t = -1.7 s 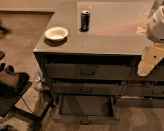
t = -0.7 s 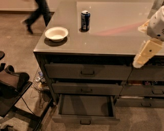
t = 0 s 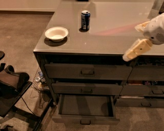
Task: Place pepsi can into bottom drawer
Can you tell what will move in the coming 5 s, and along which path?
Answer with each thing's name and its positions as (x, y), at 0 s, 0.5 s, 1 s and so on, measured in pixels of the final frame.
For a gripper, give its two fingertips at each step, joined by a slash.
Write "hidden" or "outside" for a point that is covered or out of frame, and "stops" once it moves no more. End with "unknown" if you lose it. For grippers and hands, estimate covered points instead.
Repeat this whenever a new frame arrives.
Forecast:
blue pepsi can: (85, 21) (85, 21) (85, 21) (85, 21) (85, 21) (85, 21) (85, 21) (85, 21) (85, 21) (84, 21) (82, 22)
robot gripper: (125, 58)/(136, 28) (119, 52)/(133, 24) (113, 41)/(129, 18) (106, 28)/(124, 12) (100, 15)/(120, 6) (98, 17)/(117, 6) (89, 24)/(106, 11) (83, 24)/(99, 11) (78, 23)/(94, 10) (78, 21)/(89, 12) (78, 19)/(83, 14)

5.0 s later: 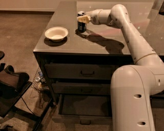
blue pepsi can: (82, 22) (81, 22) (82, 17) (85, 9) (94, 7) (103, 12) (107, 25) (106, 36) (106, 46) (107, 60) (109, 79)
robot gripper: (78, 19)/(83, 14) (77, 19)/(83, 14) (78, 14)/(83, 9) (80, 7)/(86, 2) (90, 4)/(96, 0) (99, 9)/(105, 3) (104, 24)/(109, 12) (103, 36)/(108, 24) (103, 47)/(108, 35) (104, 63)/(109, 50) (106, 82)/(111, 70)

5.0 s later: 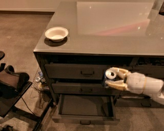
blue pepsi can: (109, 79) (109, 84) (105, 88) (99, 93) (94, 98) (91, 99) (88, 100) (84, 101) (80, 102) (78, 104) (77, 105)
robot gripper: (106, 82)/(111, 70) (106, 87)/(111, 75) (102, 92)/(107, 80) (96, 97)/(100, 86) (91, 102)/(95, 92) (89, 103)/(93, 93) (86, 103)/(89, 94) (82, 104)/(85, 95) (78, 104)/(81, 96) (76, 106)/(79, 98) (75, 108)/(78, 100)

